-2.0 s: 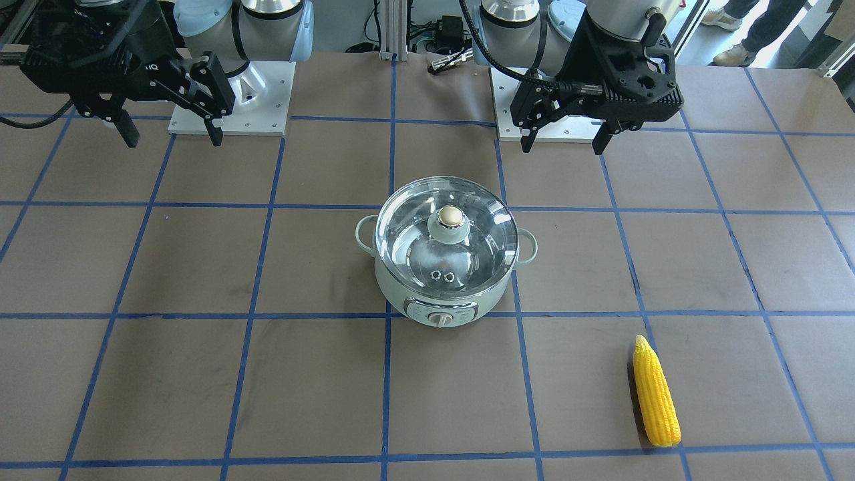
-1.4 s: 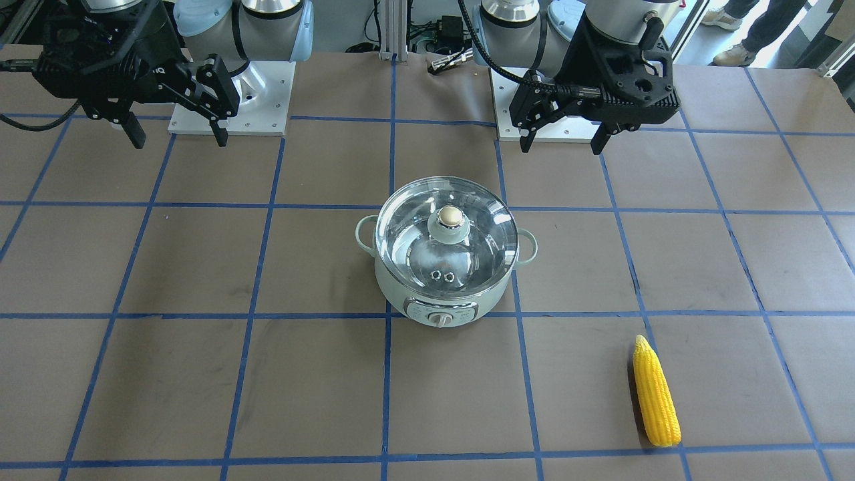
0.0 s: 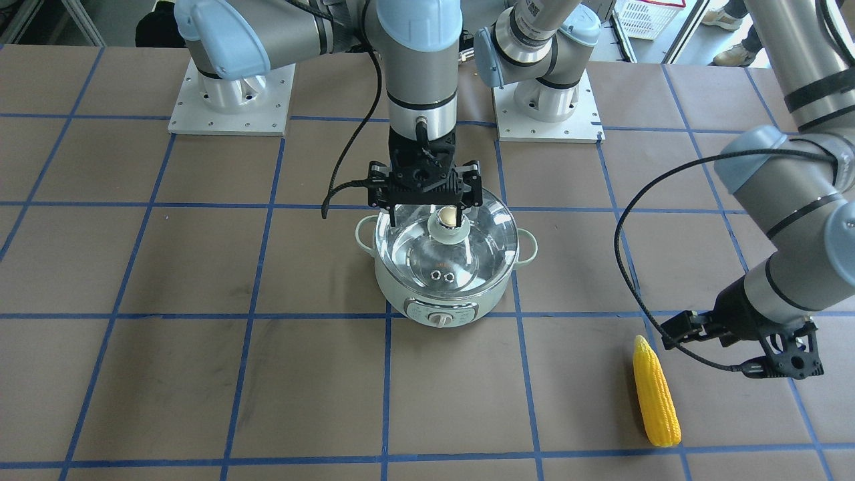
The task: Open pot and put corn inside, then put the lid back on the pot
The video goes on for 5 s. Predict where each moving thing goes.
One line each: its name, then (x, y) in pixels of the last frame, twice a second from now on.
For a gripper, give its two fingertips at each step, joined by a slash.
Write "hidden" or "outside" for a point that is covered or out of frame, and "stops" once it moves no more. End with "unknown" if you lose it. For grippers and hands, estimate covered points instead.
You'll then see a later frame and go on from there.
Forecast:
glass pot lid: (446, 232) (446, 232) (446, 232) (446, 232) (446, 232) (379, 215) (306, 195) (263, 176) (221, 157) (194, 144) (197, 141)
yellow corn cob: (656, 393) (656, 393) (656, 393) (656, 393) (656, 393) (663, 388) (671, 384) (607, 335) (541, 285) (487, 249) (455, 240)
robot's left gripper: (718, 339)/(666, 341) (704, 372)/(654, 373) (692, 376)/(644, 375) (680, 381)/(634, 380) (673, 385)/(628, 385) (657, 392)/(630, 392) (669, 385)/(646, 384) (649, 340)/(629, 339) (565, 276)/(544, 274) (491, 242)/(472, 239) (464, 229)/(446, 224)
robot's right gripper: (448, 223)/(387, 222) (477, 238)/(421, 236) (477, 233)/(427, 233) (468, 232)/(431, 232) (463, 232)/(435, 232) (454, 222)/(424, 222) (340, 189)/(304, 188) (216, 144)/(176, 143) (206, 134)/(167, 135) (208, 131)/(168, 132) (209, 128)/(170, 129)

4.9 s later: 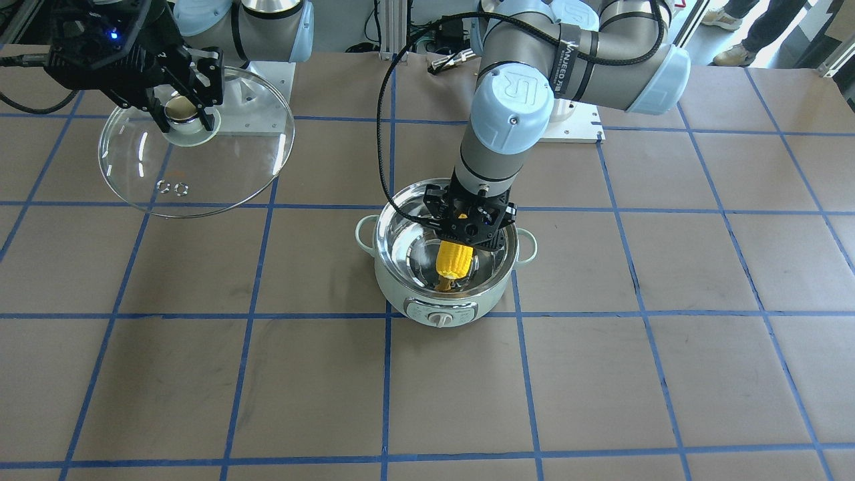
glass pot lid: (196, 142) (198, 140) (199, 140) (200, 140) (214, 145) (306, 180) (398, 214) (444, 231) stops
yellow corn cob: (457, 240) (442, 238) (440, 243) (438, 248) stops
robot's left gripper: (468, 230)/(450, 226) (453, 229)/(435, 225) (466, 233)/(429, 224) (504, 236)/(449, 226) (587, 235)/(523, 232) (671, 214)/(604, 216) (685, 207)/(617, 212) (674, 195)/(607, 199) (668, 188)/(601, 190) stops
robot's right gripper: (209, 128)/(170, 129) (211, 126)/(172, 127) (212, 125)/(173, 126) (213, 125)/(174, 126) (214, 127)/(174, 128) (296, 161)/(257, 163) (420, 200)/(387, 200) (467, 228)/(436, 227) stops

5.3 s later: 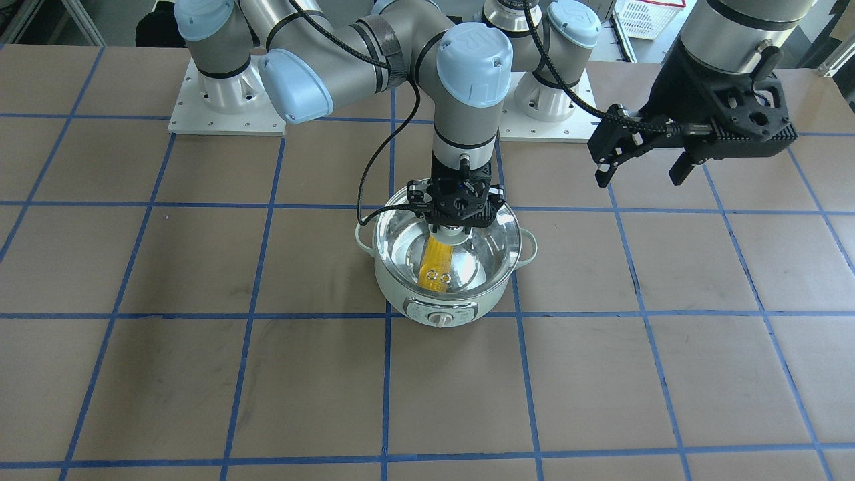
robot's right gripper: (465, 234)/(436, 232) (465, 234)/(436, 232) (463, 232)/(435, 230) (464, 233)/(435, 231) (464, 234)/(436, 232) (469, 235)/(429, 232) (474, 227)/(419, 224) (412, 194)/(349, 192) (276, 168)/(204, 162) (247, 154)/(176, 149) (248, 153)/(177, 148)

